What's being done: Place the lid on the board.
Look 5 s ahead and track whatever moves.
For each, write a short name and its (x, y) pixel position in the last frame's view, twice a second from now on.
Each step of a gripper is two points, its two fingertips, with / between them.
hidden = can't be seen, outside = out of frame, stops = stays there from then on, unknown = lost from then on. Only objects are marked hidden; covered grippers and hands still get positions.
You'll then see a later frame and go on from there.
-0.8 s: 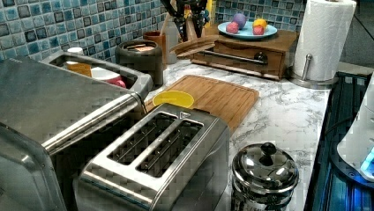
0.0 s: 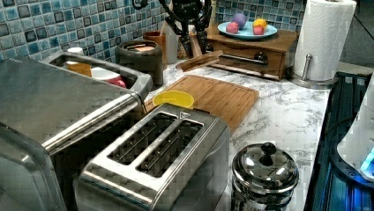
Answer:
round wooden lid with handle: (199, 56) (211, 65) (223, 74) (221, 76) (215, 83) stops
black robot gripper: (191, 57)/(205, 53) (203, 66)/(216, 62) (216, 74)/(228, 71) (215, 76)/(227, 73) (203, 74)/(225, 70) (205, 75)/(233, 70) (207, 76)/(235, 71) (207, 80)/(235, 74) stops

